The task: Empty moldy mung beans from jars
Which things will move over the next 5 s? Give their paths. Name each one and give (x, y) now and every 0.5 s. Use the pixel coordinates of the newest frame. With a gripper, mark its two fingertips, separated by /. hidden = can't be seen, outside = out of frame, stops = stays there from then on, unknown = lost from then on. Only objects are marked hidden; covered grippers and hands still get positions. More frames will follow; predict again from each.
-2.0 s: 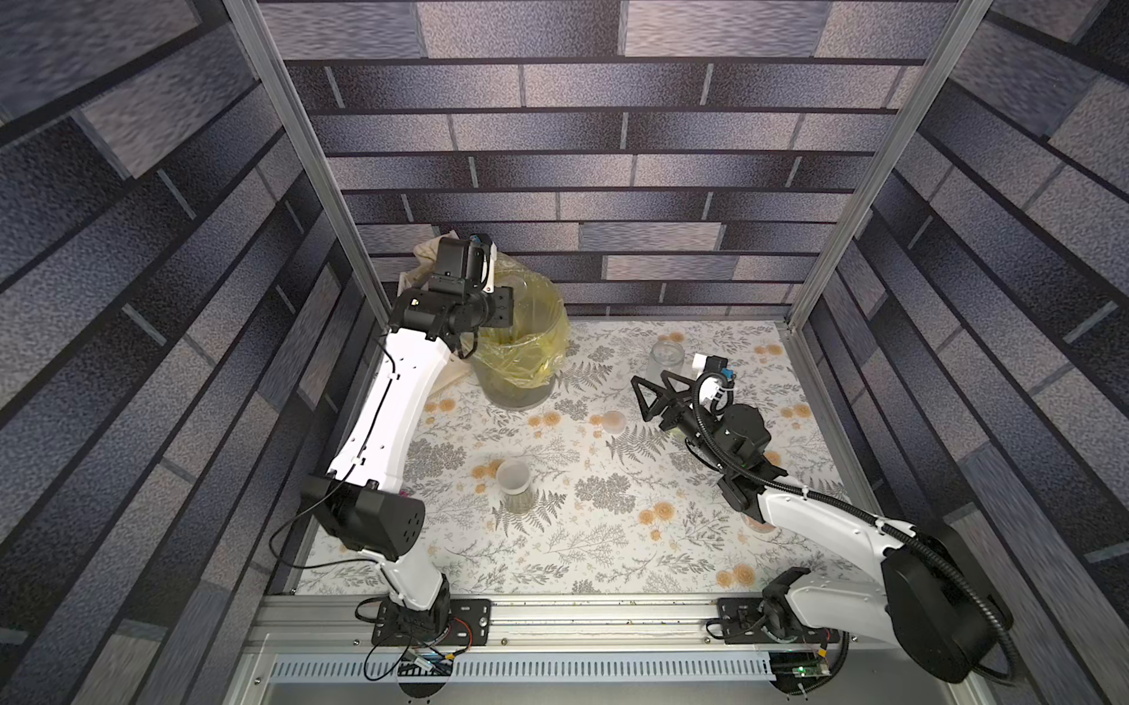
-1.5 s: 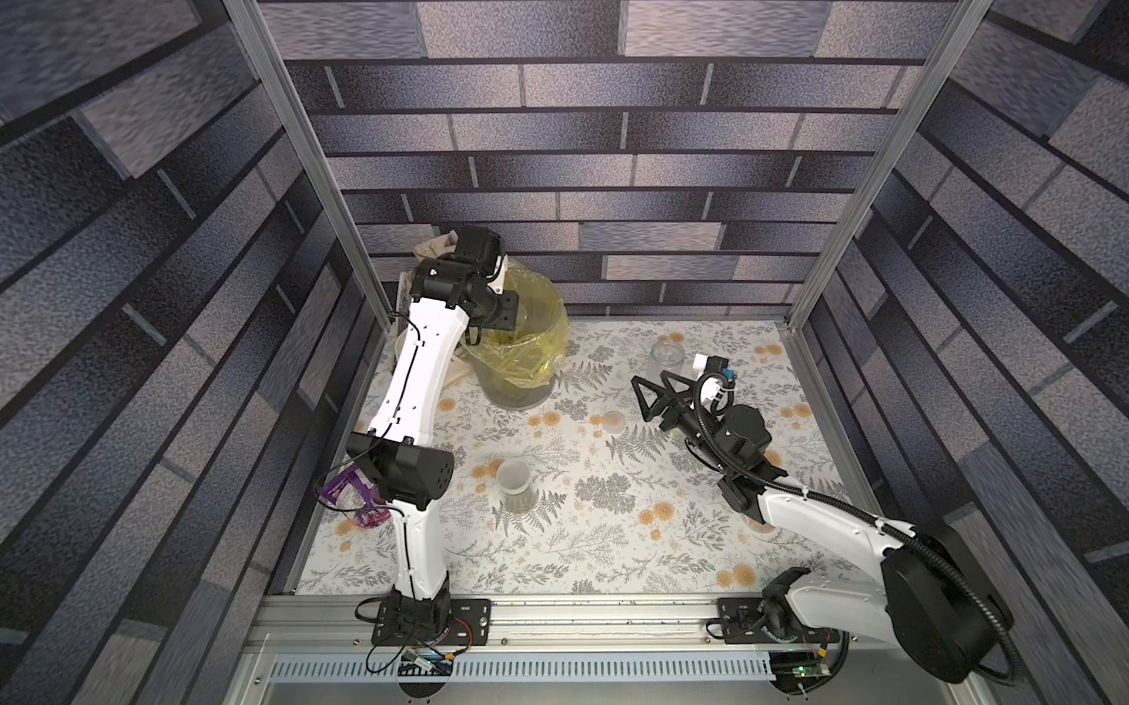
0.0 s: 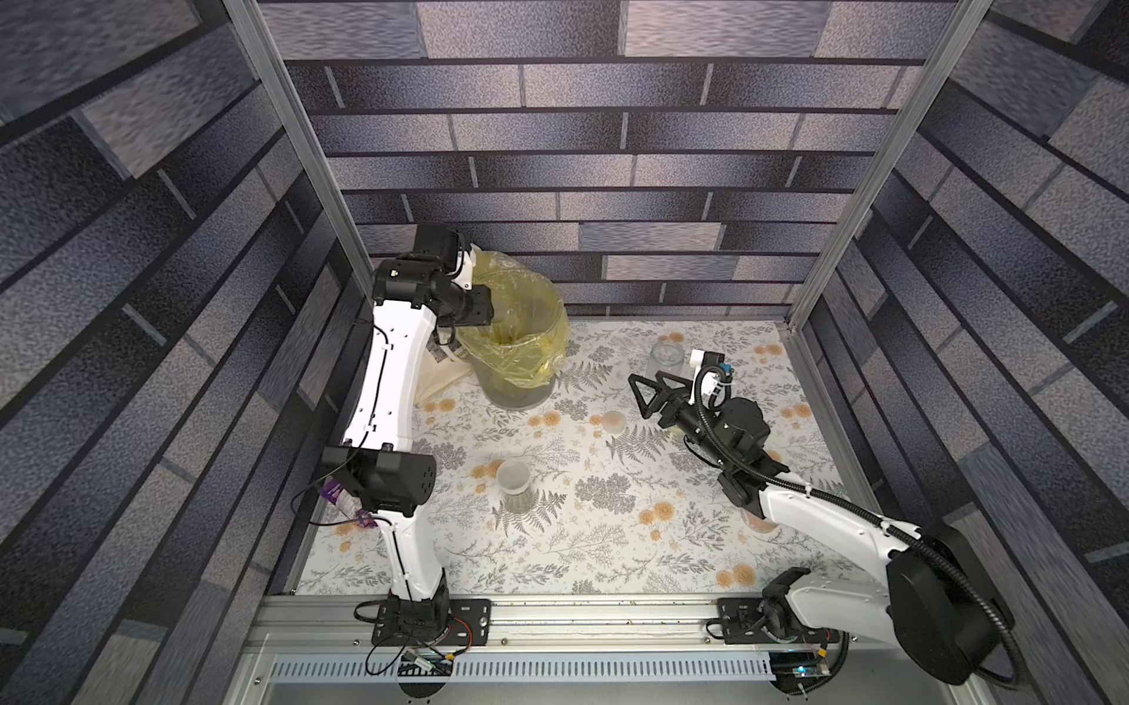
tall clear plastic jar: (482, 307) (505, 313) (513, 315) (492, 300) (508, 296) (509, 308) (506, 310) (507, 307) (540, 307) (598, 323) (619, 330)
left gripper: (489, 287)/(489, 324) (518, 297)/(513, 332) (528, 301)/(521, 335) (490, 284)/(498, 314) (501, 283)/(511, 309) (511, 297)/(510, 327) (504, 305)/(511, 321) (499, 309)/(514, 316) (526, 317)/(546, 325) (575, 337)/(600, 347) (592, 343)/(615, 360)
right gripper: (630, 375)/(660, 372) (629, 374)/(658, 372) (628, 373)/(656, 371) (624, 372)/(652, 368) (620, 370)/(647, 367) (618, 368)/(642, 365) (615, 367)/(637, 365) (609, 364)/(625, 360) (608, 358)/(616, 349) (617, 351)/(623, 339) (621, 336)/(633, 329)

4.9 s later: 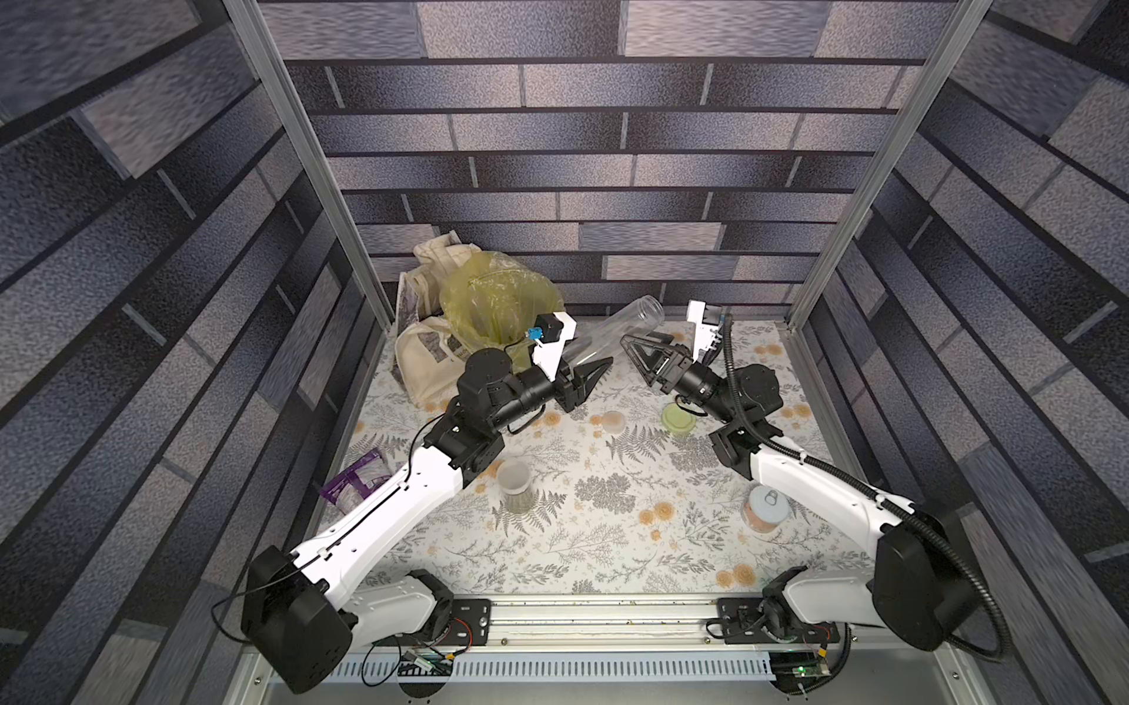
tall clear plastic jar: (617, 330) (624, 330) (623, 324) (637, 324) (652, 343) (642, 365) stops
left gripper: (591, 344)/(614, 360) (596, 342)/(621, 360) (595, 338)/(624, 360) (575, 353)/(616, 362) (542, 362)/(581, 362) (522, 367)/(561, 365) (522, 368)/(561, 367) (517, 365)/(554, 363) (518, 366)/(555, 365) (507, 371)/(544, 370) (502, 412)/(537, 411)
right gripper: (621, 340)/(632, 330) (619, 321)/(640, 324) (619, 315)/(642, 317) (621, 320)/(652, 322) (627, 339)/(662, 337) (621, 361)/(656, 356) (619, 372)/(654, 365) (616, 368)/(653, 363) (613, 365)/(656, 362) (620, 350)/(662, 348) (624, 345)/(664, 345)

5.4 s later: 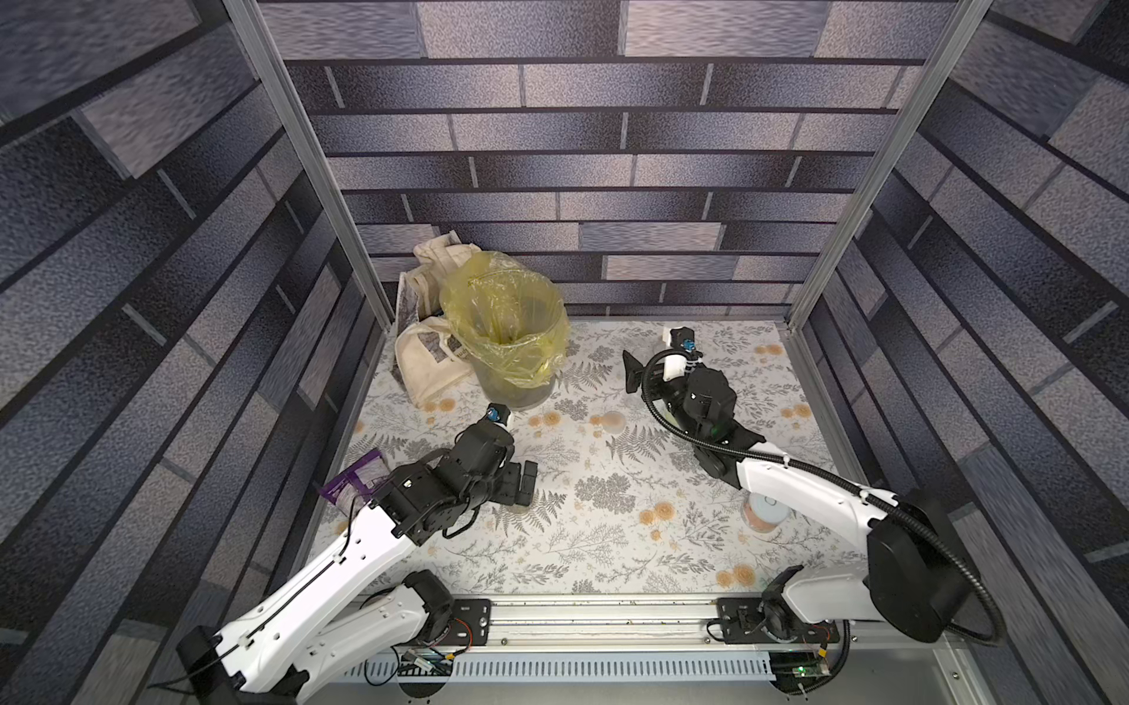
clear jar with mung beans: hidden hidden hidden hidden hidden hidden hidden hidden (557, 425) (580, 419) (592, 418)
left gripper: (505, 464)/(536, 464) (505, 470)/(536, 472) (504, 471)/(535, 474) (507, 468)/(538, 470) (508, 472)/(540, 475) (505, 470)/(537, 470) (505, 469)/(536, 470) (515, 449)/(542, 455) (555, 403)/(567, 419) (577, 393)/(588, 413) (584, 393)/(598, 414)
right gripper: (623, 349)/(663, 349) (625, 373)/(666, 369) (621, 388)/(662, 384) (617, 404)/(658, 397) (617, 407)/(658, 398) (619, 409)/(658, 400) (619, 412)/(658, 401) (610, 430)/(642, 410) (593, 457)/(614, 416) (579, 449)/(593, 401) (574, 440)/(597, 398)

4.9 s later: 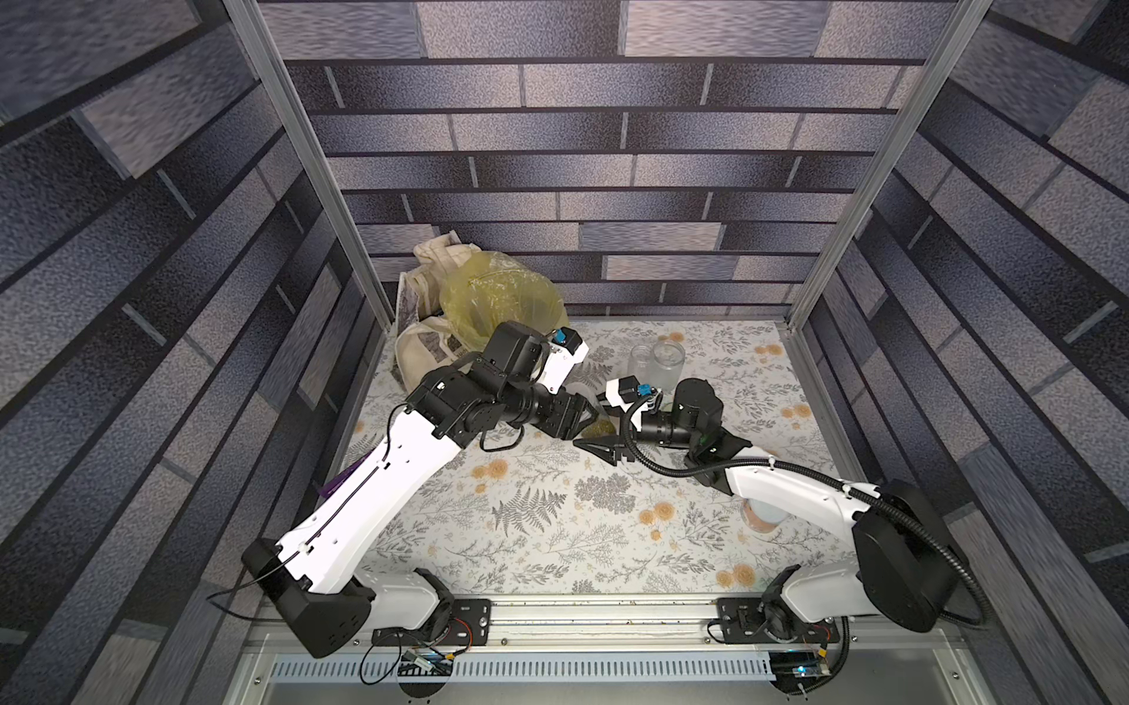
clear jar with mung beans: (591, 419) (596, 414) (596, 410) (596, 406) (599, 405) (600, 403) (601, 400) (606, 392) (609, 387) stops
translucent jar lid: (579, 398) (584, 388) (587, 382) (590, 376) (594, 374) (596, 371) (598, 367) (602, 360) (603, 353) stops
left gripper: (582, 395)/(596, 416) (591, 388)/(607, 407) (584, 377)/(607, 396) (578, 366)/(607, 384) (580, 366)/(611, 382) (582, 365)/(612, 377) (585, 363)/(614, 371) (592, 352)/(619, 356) (591, 343)/(621, 343) (590, 345)/(623, 347) (591, 353)/(625, 362)
right gripper: (573, 442)/(596, 398) (575, 432)/(600, 397) (578, 428)/(601, 398) (580, 424)/(601, 400) (581, 421)/(604, 399) (581, 417)/(606, 396) (582, 413)/(608, 394) (587, 397)/(615, 381) (588, 386)/(617, 373) stops

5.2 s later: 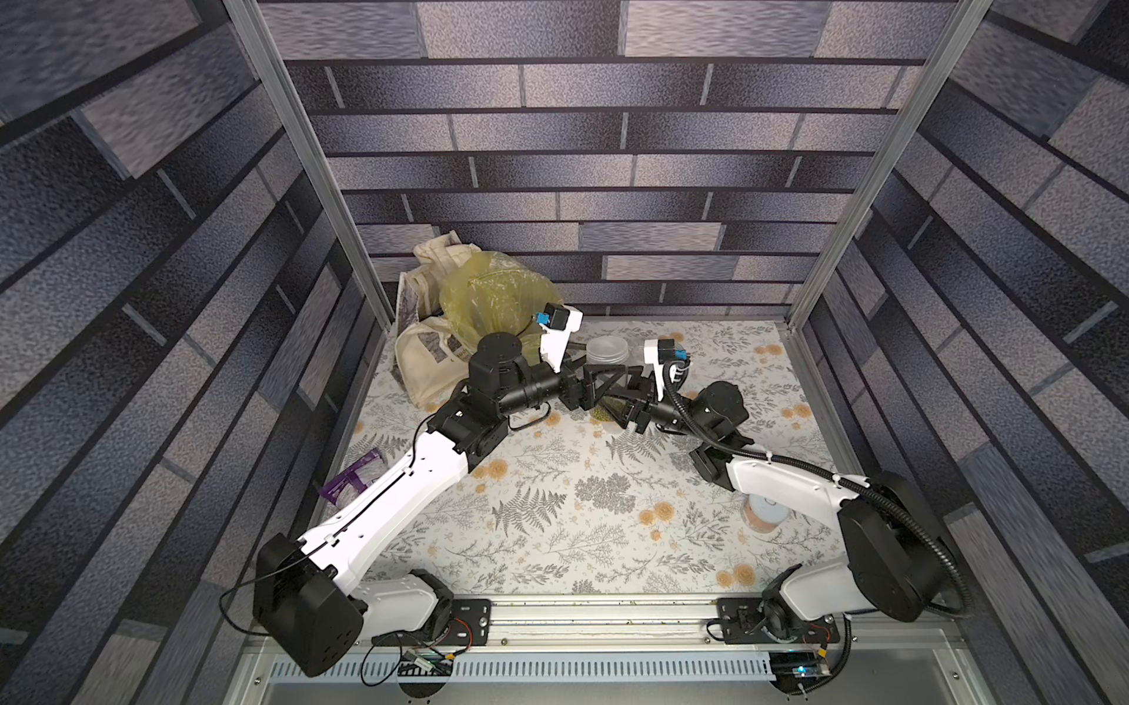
clear jar with mung beans: (607, 379) (607, 379) (609, 377) (611, 377) (614, 377) (619, 378) (627, 379) (630, 381) (632, 382) (638, 380) (650, 376)
translucent jar lid: (607, 347) (607, 347) (609, 344) (611, 344) (614, 345) (619, 347) (627, 351) (630, 354) (631, 352) (618, 331) (597, 316)
left gripper: (591, 356)/(626, 368) (591, 355)/(629, 367) (593, 352)/(632, 362) (595, 349)/(632, 356) (598, 348)/(636, 354) (605, 347)/(642, 350) (618, 346)/(647, 343) (620, 347)/(648, 345) (621, 344)/(648, 345) (608, 321)/(635, 327) (585, 305)/(613, 311)
right gripper: (595, 393)/(623, 374) (595, 393)/(623, 374) (596, 391)/(625, 374) (597, 391)/(627, 373) (600, 390)/(630, 372) (604, 389)/(635, 372) (609, 386)/(642, 374) (610, 386)/(644, 374) (610, 383)/(646, 374) (614, 378)/(651, 372) (626, 375)/(663, 371)

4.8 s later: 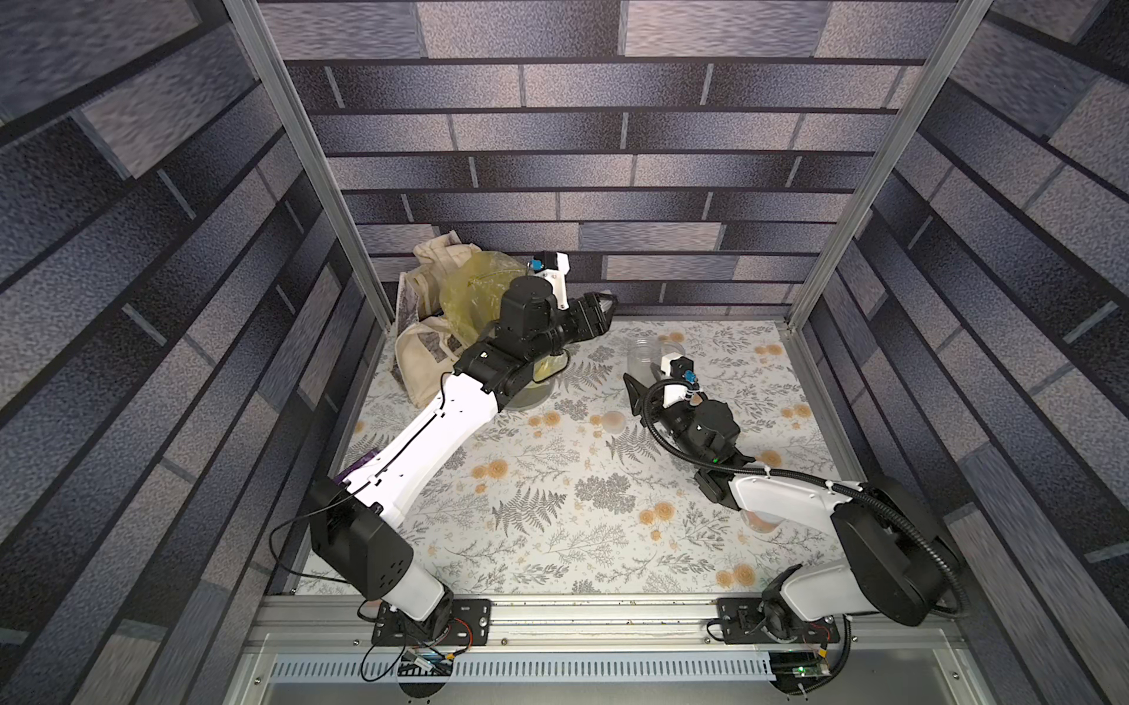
clear jar with mung beans: (646, 375) (656, 377) (664, 380) (671, 387) (676, 391) (675, 392) (674, 392) (675, 387) (674, 374) (676, 364) (676, 358)
translucent jar lid: (602, 305) (589, 334) (583, 363) (586, 395) (584, 418) hidden hidden hidden hidden hidden hidden
left gripper: (589, 294)/(617, 301) (578, 322)/(606, 325) (573, 351)/(600, 352) (576, 384)/(601, 385) (575, 407)/(598, 411) (579, 407)/(607, 413) (589, 411)/(621, 419) (608, 415)/(643, 428) (624, 395)/(664, 419) (632, 376)/(674, 412) (637, 372)/(677, 409)
right gripper: (623, 374)/(660, 370) (632, 376)/(667, 371) (640, 380)/(675, 374) (648, 388)/(682, 381) (653, 395)/(686, 386) (650, 396)/(684, 387) (650, 395)/(682, 387) (651, 388)/(681, 382) (651, 373)/(682, 370) (654, 360)/(683, 360) (654, 352)/(684, 354)

